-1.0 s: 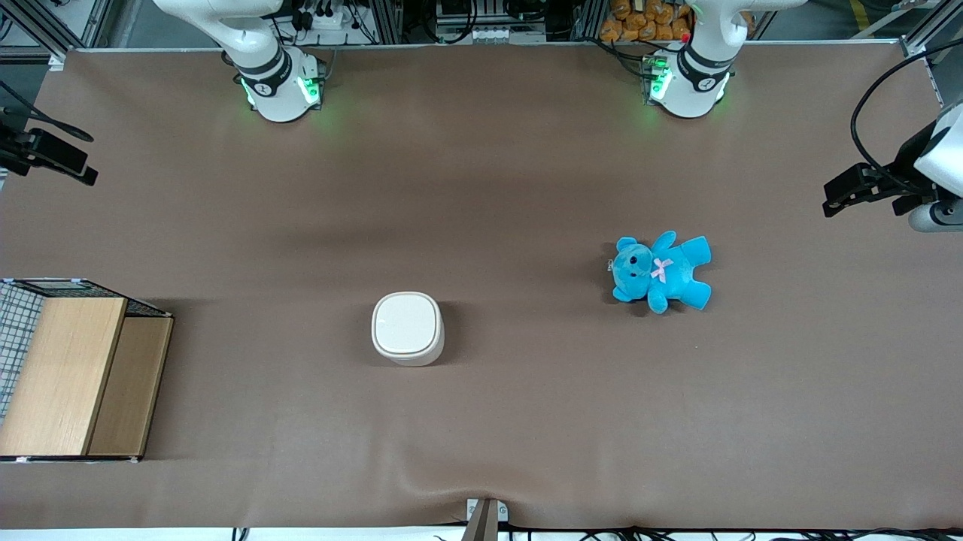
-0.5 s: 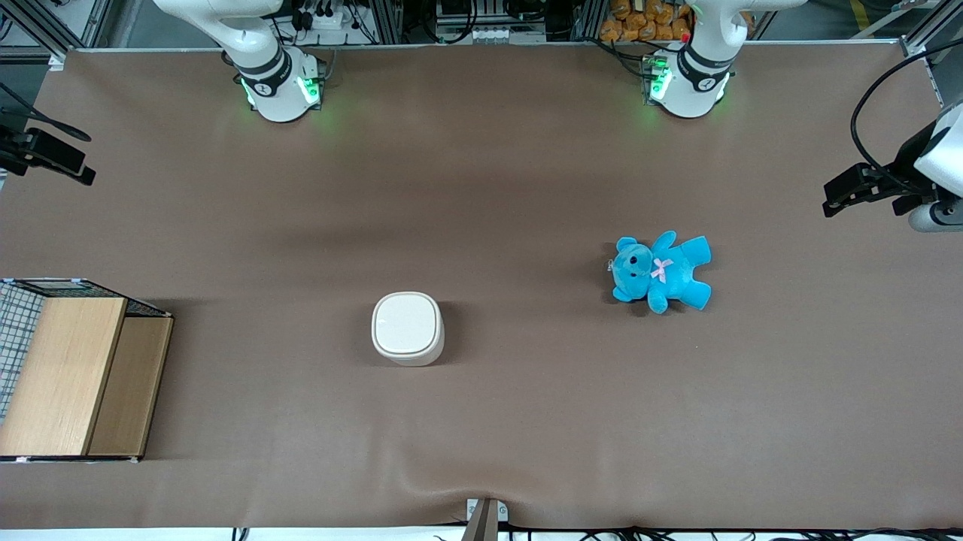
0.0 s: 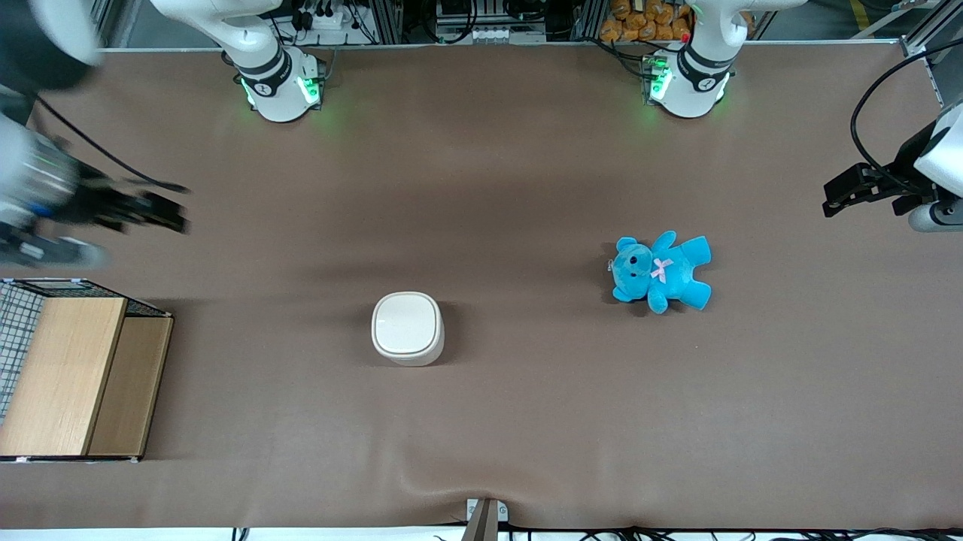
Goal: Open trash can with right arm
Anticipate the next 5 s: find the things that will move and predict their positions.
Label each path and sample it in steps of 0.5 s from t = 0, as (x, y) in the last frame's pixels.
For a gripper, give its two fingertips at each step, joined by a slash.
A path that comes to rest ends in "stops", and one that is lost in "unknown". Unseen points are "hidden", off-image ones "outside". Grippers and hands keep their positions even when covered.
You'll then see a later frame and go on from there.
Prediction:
gripper: (126, 226)/(182, 226) (260, 288)/(294, 287) (349, 308)/(350, 308) (377, 312)/(377, 312) (385, 311)/(385, 311) (385, 312)/(386, 312) (369, 298)/(369, 298) (245, 296)/(265, 297) (138, 253)/(193, 258) (57, 192)/(115, 196) (43, 167)/(105, 172)

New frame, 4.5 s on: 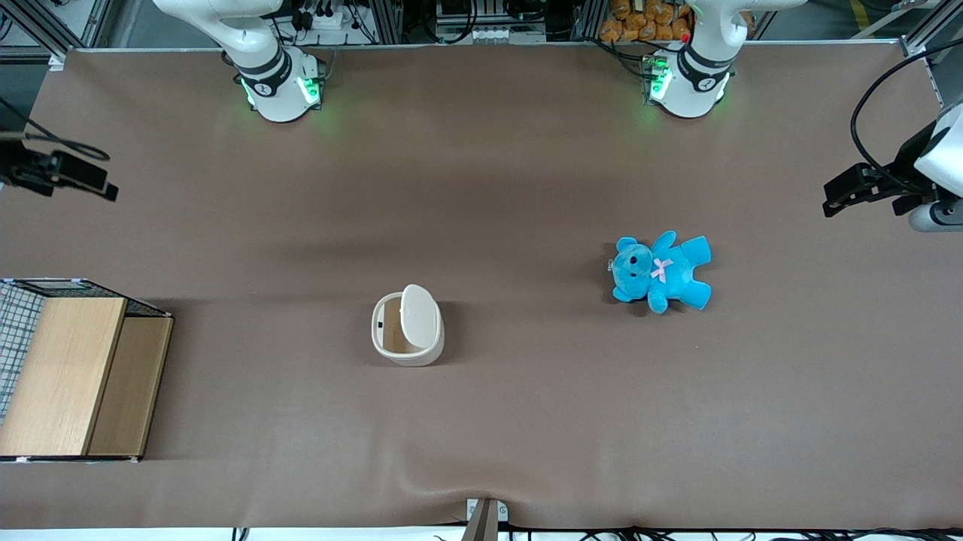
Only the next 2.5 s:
gripper: (57, 192)/(115, 196) (43, 167)/(105, 172) (31, 161)/(94, 167) (28, 163)/(91, 169) (26, 163)/(90, 169) (19, 162)/(83, 169)

